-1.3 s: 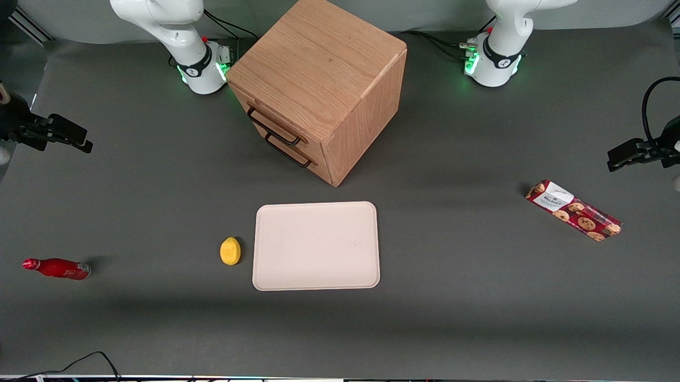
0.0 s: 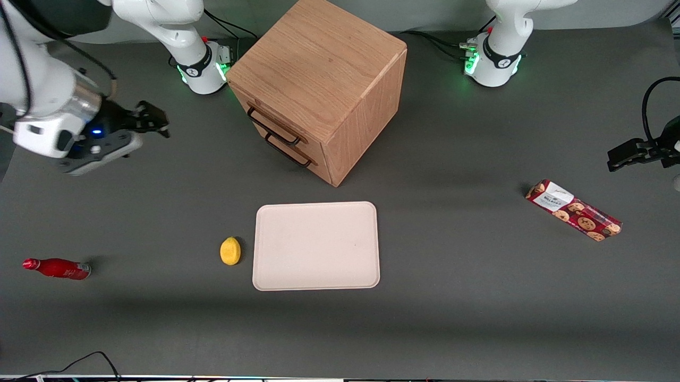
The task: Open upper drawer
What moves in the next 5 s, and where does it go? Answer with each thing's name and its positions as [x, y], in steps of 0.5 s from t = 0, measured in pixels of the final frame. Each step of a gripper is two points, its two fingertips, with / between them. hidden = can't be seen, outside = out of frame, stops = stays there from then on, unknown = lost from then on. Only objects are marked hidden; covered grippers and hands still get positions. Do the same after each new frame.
wooden upper drawer with black handle: [316, 87] [316, 87] [316, 87] [316, 87] [316, 87] [316, 87] [315, 87] [311, 91] [302, 102] [292, 112] [281, 124]
gripper: [129, 153]/[166, 135] [195, 151]/[221, 124] [238, 149]/[260, 123] [250, 149]/[272, 124] [254, 151]/[275, 127] [256, 155]/[276, 131] [258, 157]/[278, 133] [253, 163]/[274, 139] [244, 171]/[265, 148] [229, 184]/[252, 161] [219, 194]/[243, 172]

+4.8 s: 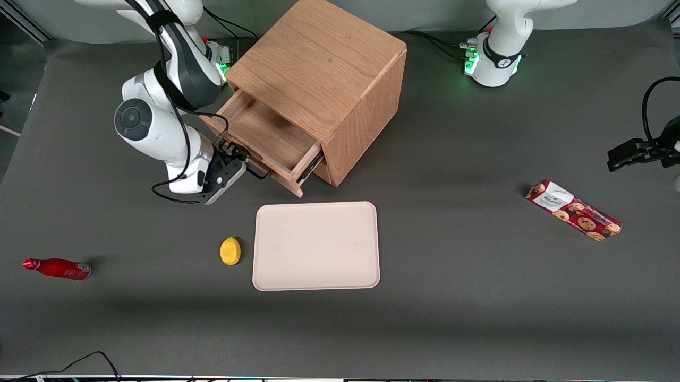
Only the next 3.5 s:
wooden upper drawer with black handle: [286, 119] [275, 131] [266, 142] [259, 149] [255, 155] stops
gripper: [224, 189]/[247, 167] [210, 202]/[235, 180] [200, 213]/[226, 191] [190, 223]/[217, 201] [185, 228]/[212, 207] [182, 230]/[209, 209] [172, 225]/[200, 203] [121, 206]/[155, 184]

